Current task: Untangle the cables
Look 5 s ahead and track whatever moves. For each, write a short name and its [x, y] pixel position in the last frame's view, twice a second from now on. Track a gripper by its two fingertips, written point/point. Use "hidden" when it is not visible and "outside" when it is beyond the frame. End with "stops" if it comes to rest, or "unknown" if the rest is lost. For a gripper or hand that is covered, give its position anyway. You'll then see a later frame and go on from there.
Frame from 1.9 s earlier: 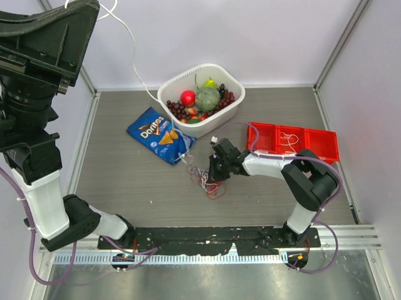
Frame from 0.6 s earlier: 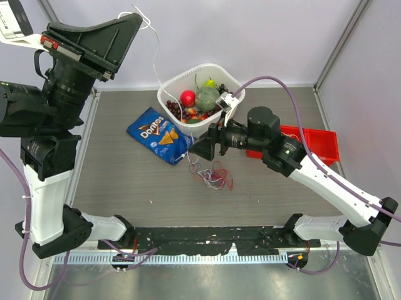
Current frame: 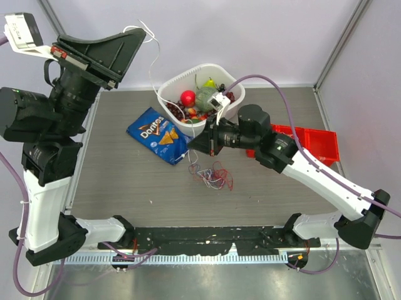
white cable: [166, 99] [175, 126] [185, 145] [197, 149] [208, 154] [220, 146] [263, 130] [343, 121] [304, 135] [291, 139] [289, 139]
robot's left gripper: [143, 29]/[143, 29] [170, 71]/[170, 71] [190, 101]/[190, 101] [213, 132]/[213, 132] [214, 139]/[215, 139] [210, 137]/[216, 136] [198, 130]/[207, 129] [194, 134]/[205, 131] [190, 137]/[201, 134] [192, 140]/[205, 136] [192, 144]/[205, 140]
robot's right gripper: [188, 144]/[188, 144] [199, 136]/[199, 136] [209, 157]/[209, 157] [213, 152]/[213, 152] [213, 150]/[213, 150] [220, 147]/[220, 147] [271, 114]/[271, 114] [312, 90]/[312, 90] [303, 107]/[303, 107] [308, 121]/[308, 121] [292, 142]/[292, 142]

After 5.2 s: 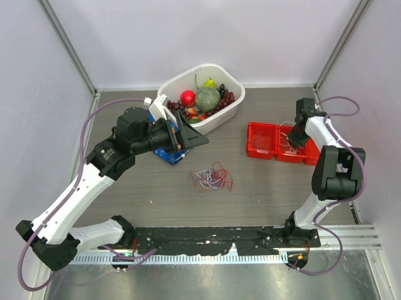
white cable: [209, 179] [209, 179] [209, 179] [209, 179] [209, 179] [209, 179] [209, 179] [209, 179] [209, 179] [201, 175] [190, 160]
purple cable: [210, 177] [210, 177] [210, 177] [210, 177] [210, 177] [210, 177] [210, 177] [210, 177] [210, 177] [205, 176] [196, 165]
purple cable: [206, 178] [206, 178] [206, 178] [206, 178] [206, 178] [206, 178] [206, 178] [206, 178] [206, 178] [206, 177] [199, 173]
red cable: [220, 176] [220, 176] [220, 176] [220, 176] [220, 176] [220, 177] [220, 178] [220, 179] [220, 179] [216, 176] [202, 171]
red cable: [202, 179] [202, 179] [202, 179] [202, 179] [202, 179] [202, 180] [202, 180] [202, 181] [202, 181] [201, 177] [195, 171]
robot's left gripper: [194, 145]/[208, 140] [198, 148]/[211, 142] [194, 154]/[207, 148] [193, 155]/[207, 149] [193, 159]/[207, 152] [185, 174]/[194, 170] [188, 178]/[193, 177] [184, 179]/[195, 174] [191, 179]/[194, 177] [189, 165]/[189, 165] [182, 152]/[182, 152]
robot's right gripper: [293, 147]/[293, 147] [289, 138]/[300, 145] [291, 129]/[295, 132] [288, 148]/[290, 148] [280, 128]/[288, 132] [216, 182]/[224, 181] [209, 184]/[214, 183] [208, 185]/[213, 184] [208, 185]/[213, 184] [213, 184]/[217, 183] [222, 186]/[222, 186]

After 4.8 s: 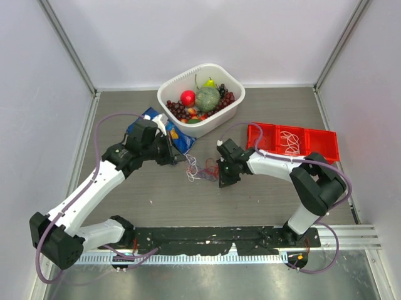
white cable: [192, 168] [185, 142] [193, 148] [196, 151] [198, 154] [208, 170] [212, 180] [214, 180] [209, 184] [203, 199] [203, 201]
purple cable: [200, 172] [184, 147] [189, 147] [193, 147] [195, 147] [200, 145] [204, 144] [209, 143] [209, 136] [213, 79] [251, 79]
purple cable: [206, 175] [183, 169] [184, 172] [184, 173] [184, 173] [184, 173] [184, 173] [184, 173] [184, 173] [184, 173] hidden
red cable: [211, 169] [182, 174] [194, 178] [199, 179] [200, 180] [200, 182] [199, 181] [200, 177] [202, 174] [204, 179] [204, 182]
red cable: [200, 171] [183, 172] [193, 174] [198, 174] [199, 175] [200, 177] [200, 177] [200, 174] [201, 173] [199, 180] [198, 183]
robot's left gripper: [185, 158]/[185, 158] [179, 136]/[179, 136] [185, 138]/[185, 138] [190, 142]/[190, 142] [190, 142]/[192, 141] [187, 151]/[194, 146] [196, 159]/[207, 158] [198, 161]/[210, 162] [207, 164]/[207, 164] [193, 193]/[193, 193] [198, 180]/[198, 180]
robot's right gripper: [221, 186]/[222, 186] [226, 184]/[226, 184] [206, 153]/[216, 149] [196, 155]/[203, 150] [199, 159]/[199, 159] [205, 146]/[205, 146] [205, 134]/[205, 134] [203, 126]/[203, 126] [205, 110]/[205, 110] [236, 65]/[236, 65] [259, 74]/[259, 74]

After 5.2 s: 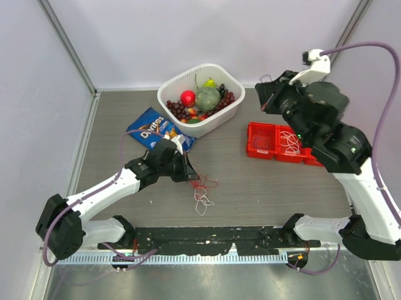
white cable: [203, 201] [202, 194] [200, 186] [199, 188] [200, 184] [197, 189] [199, 186] [198, 186] [195, 191] [200, 186] [199, 186]
purple cable: [266, 88] [268, 116] [266, 122] [263, 127] [261, 132] [261, 140] [260, 142] [260, 143] [260, 143] hidden hidden
red cable: [204, 182] [199, 175] [202, 167] [201, 167] [201, 167] [199, 168] [200, 168] [199, 168] [198, 169] [197, 167] [200, 165]
red cable: [198, 183] [196, 176] [198, 168] [198, 168] [198, 167] [196, 169] [197, 167] [196, 167] [195, 169] [197, 167] [197, 166]
robot's left gripper: [198, 177]/[198, 177] [203, 161]/[203, 161] [205, 149]/[205, 149] [206, 149]/[206, 149] [205, 151]/[205, 151] [203, 151]/[203, 151] [203, 151]/[203, 151] [203, 152]/[203, 152] [202, 152]/[202, 152] [204, 153]/[204, 153] [206, 151]/[206, 151]
robot's right gripper: [259, 84]/[259, 84] [274, 103]/[274, 103] [270, 120]/[270, 120] [269, 113]/[269, 113] [270, 128]/[270, 128] [278, 138]/[278, 138] [263, 143]/[263, 143] [257, 151]/[257, 151] [254, 140]/[265, 142] [213, 166]/[225, 161] [200, 172]/[207, 167]

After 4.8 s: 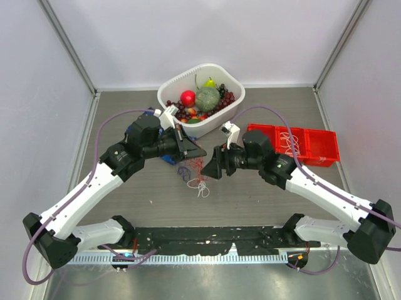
white cable: [199, 187] [197, 186] [187, 188] [181, 196] [179, 198] [179, 198] [179, 198] [181, 198] [184, 198] [187, 198] [189, 196]
red cable: [197, 167] [205, 162] [224, 153] [221, 161] [280, 157] hidden [271, 146] [277, 140] [290, 132] [303, 124] [314, 134]
red cable: [197, 167] [199, 163] [188, 168] [179, 177] [173, 184] [176, 182] [178, 180] [182, 179] [186, 178] [191, 178] [192, 172]
robot's left gripper: [205, 152]/[205, 152] [207, 143]/[207, 143] [192, 150]/[193, 149] [188, 170]/[188, 170] [173, 179]/[173, 179] [179, 178]/[179, 178] [182, 178]/[182, 178] [188, 176]/[188, 176] [195, 174]/[195, 174] [199, 171]/[199, 171] [199, 168]/[199, 168]
robot's right gripper: [202, 172]/[211, 166] [210, 171]/[210, 171] [241, 155]/[241, 155] [264, 152]/[264, 152] [309, 135]/[309, 135] [291, 137]/[291, 137] [280, 132]/[280, 132] [270, 131]/[270, 131] [275, 121]/[275, 121] [306, 112]/[306, 112] [325, 116]/[325, 116]

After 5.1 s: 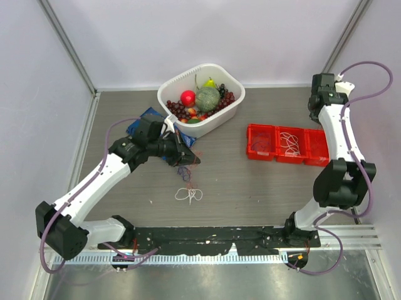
white cable: [189, 195] [194, 188] [193, 188] [192, 189] [190, 189] [190, 181] [192, 173] [211, 175] [222, 177] [226, 178] [229, 180]
red cable: [315, 137] [317, 146] stops
red cable: [192, 170] [195, 167] [194, 165] [192, 163] [191, 161] [191, 155] [191, 148] [157, 135] [147, 134] [162, 146] [177, 157]
robot's left gripper: [200, 161]/[200, 161] [201, 162]/[201, 162] [201, 162]/[201, 162] [198, 160]/[198, 160] [198, 150]/[198, 150] [200, 137]/[200, 137] [201, 136]/[201, 136] [185, 111]/[185, 111] [145, 99]/[145, 99] [176, 127]/[176, 127] [185, 140]/[185, 140]
robot's right gripper: [325, 124]/[325, 124] [324, 133]/[324, 133] [311, 125]/[321, 130] [218, 166]/[227, 164] [196, 182]/[207, 178] [191, 181]/[198, 177] [196, 173]/[196, 173] [218, 178]/[218, 178] [235, 181]/[237, 181] [214, 167]/[231, 162] [192, 160]/[201, 153]

